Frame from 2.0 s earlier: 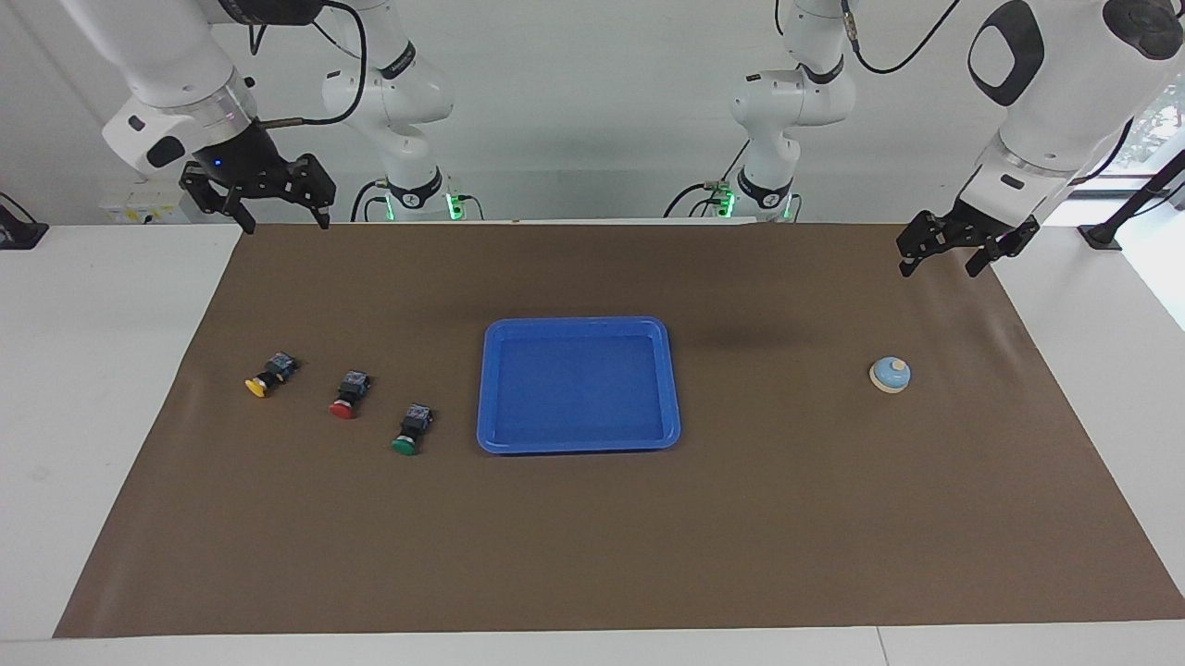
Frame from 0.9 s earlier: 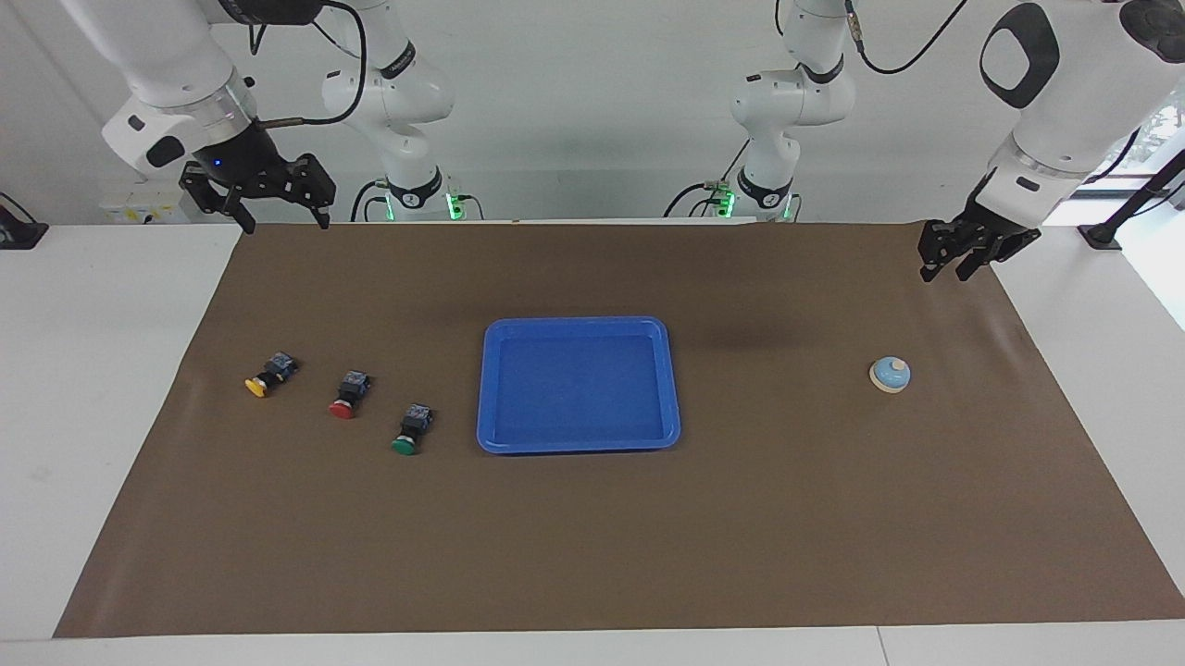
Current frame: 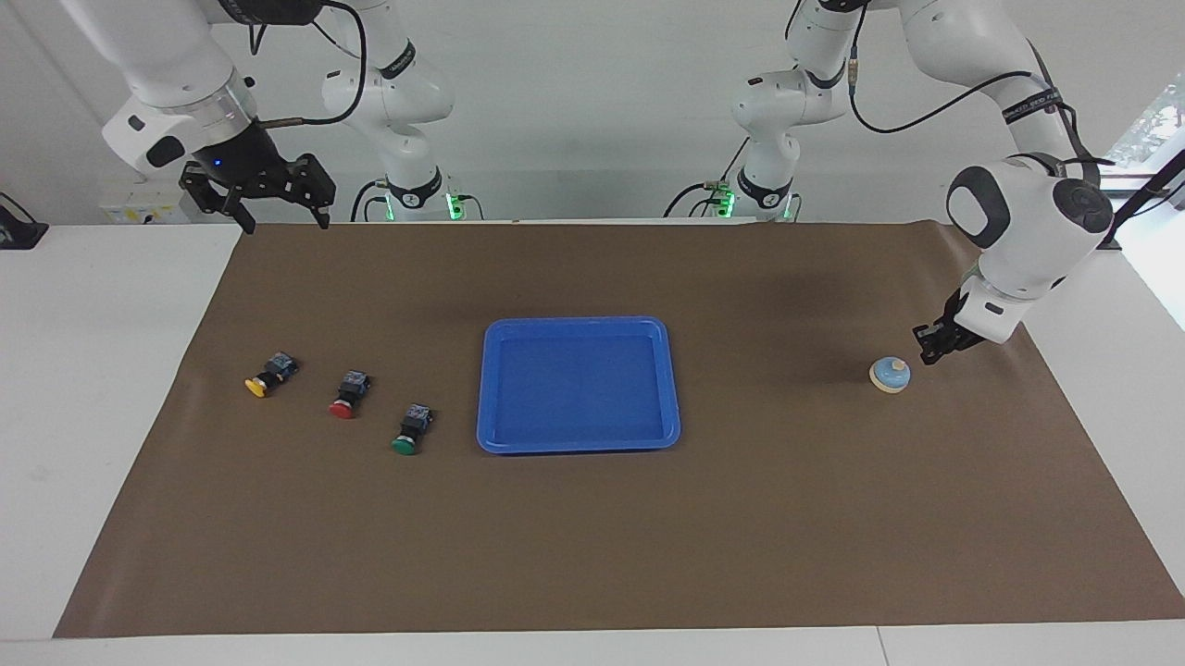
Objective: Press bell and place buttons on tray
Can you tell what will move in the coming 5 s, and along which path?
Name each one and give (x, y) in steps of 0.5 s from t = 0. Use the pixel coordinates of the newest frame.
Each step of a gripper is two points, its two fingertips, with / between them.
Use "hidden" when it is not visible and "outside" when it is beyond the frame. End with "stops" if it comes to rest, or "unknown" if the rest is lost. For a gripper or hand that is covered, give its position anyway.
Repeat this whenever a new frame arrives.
green push button: (411, 429) (411, 429) (411, 429) (411, 429) (411, 429) (411, 429) (411, 429) (411, 429) (411, 429) (443, 410) (505, 386)
robot's left gripper: (933, 357)/(933, 357) (914, 360)/(914, 360) (905, 365)/(906, 365) (913, 308)/(928, 307) (895, 270)/(950, 267) (889, 275)/(945, 271) (889, 274)/(945, 270) (882, 272)/(939, 269) (884, 270)/(941, 267) stops
robot's right gripper: (253, 226)/(322, 222) (253, 226)/(322, 222) (252, 226)/(321, 222) (250, 224)/(318, 220) (290, 263)/(355, 258) (358, 362)/(413, 361) (388, 400)/(439, 403) (386, 418)/(435, 421) (403, 426)/(424, 428) (438, 401)/(462, 401) (506, 378)/(528, 380)

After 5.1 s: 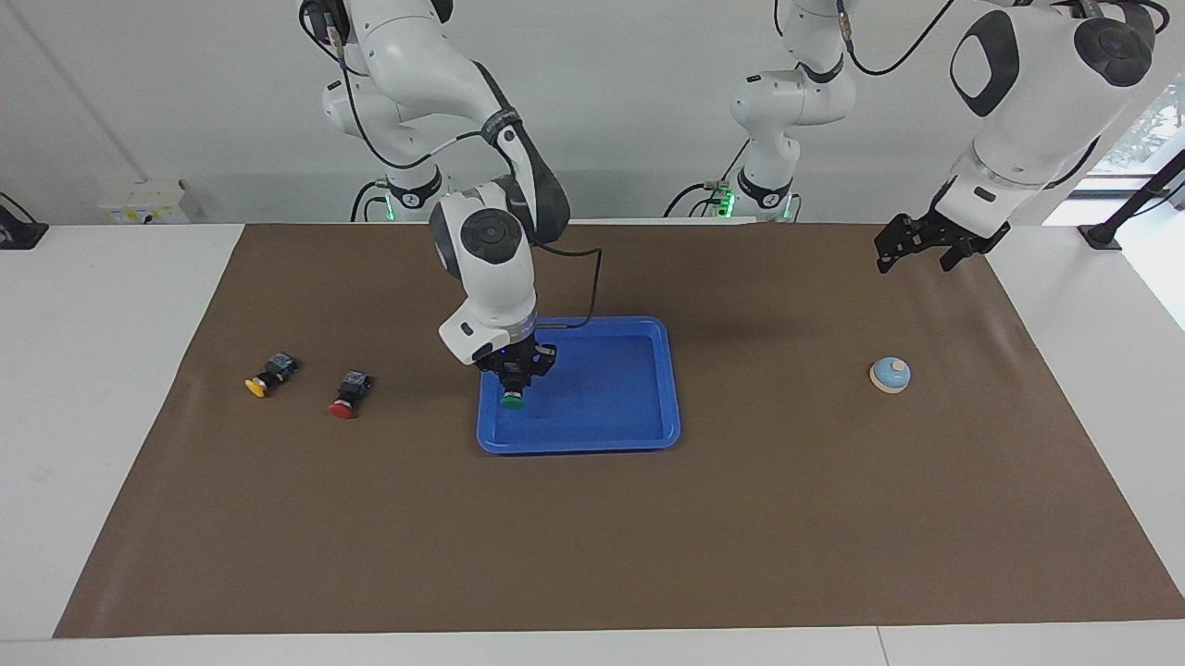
red push button: (348, 394) (348, 394) (348, 394) (348, 394) (348, 394) (348, 394) (354, 393) (427, 379) (548, 357) (564, 368) (571, 381)
robot's right gripper: (505, 380)/(528, 382) (515, 378)/(536, 381) (499, 372)/(542, 380) (404, 364)/(457, 373) (311, 388)/(364, 393) (326, 389)/(374, 394) (349, 388)/(370, 390) (401, 376)/(425, 377) (546, 348)/(569, 349) (566, 375)/(587, 375) (548, 371)/(589, 376)

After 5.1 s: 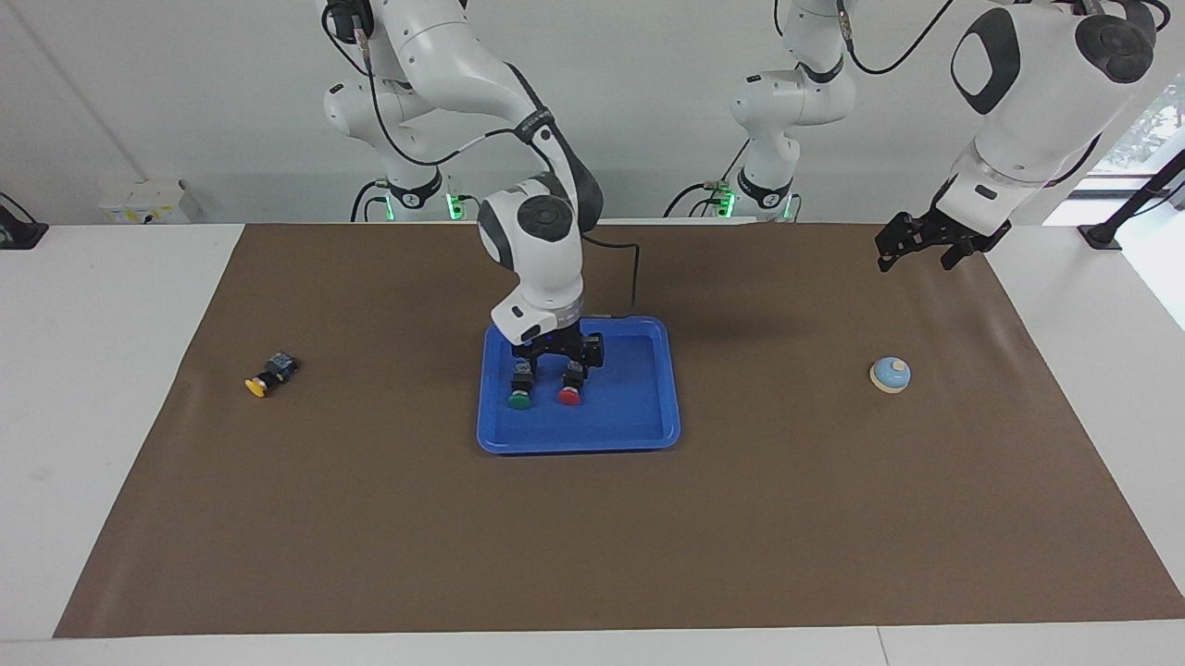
yellow push button: (270, 376) (270, 376) (270, 376) (270, 376) (270, 376) (270, 376) (278, 377) (346, 375) (523, 342) (597, 355) (617, 371)
robot's right gripper: (538, 370)/(584, 376) (404, 368)/(457, 378) (264, 373)/(316, 384) (250, 371)/(294, 386) (253, 357)/(292, 374) (256, 363)/(288, 378) (273, 372)/(290, 380) (343, 368)/(363, 375) (523, 337)/(545, 343) (596, 359)/(617, 362) (609, 374)/(630, 376)

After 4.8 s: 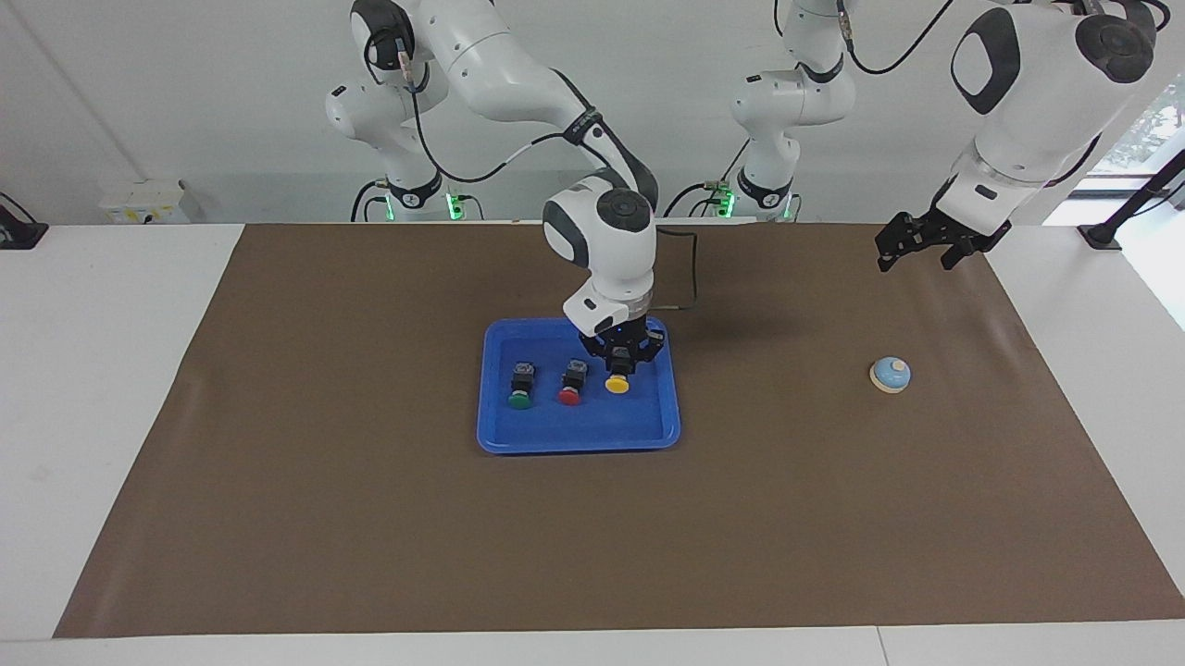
robot's left gripper: (889, 264)/(947, 261) (889, 264)/(947, 261) (889, 264)/(947, 261) (889, 264)/(947, 261) (890, 266)/(949, 262) (936, 279)/(948, 278) (931, 348)/(931, 347) (911, 360)/(912, 360) (903, 364)/(904, 364) (906, 353)/(923, 351) (888, 280)/(943, 276)
robot's right gripper: (611, 368)/(632, 370) (607, 375)/(628, 376) (600, 359)/(650, 363) (452, 361)/(510, 368) (302, 305)/(366, 302) (258, 234)/(326, 229) (261, 234)/(330, 227) (234, 229)/(305, 224) (235, 223)/(307, 218) (244, 224)/(314, 217) (244, 223)/(315, 217)

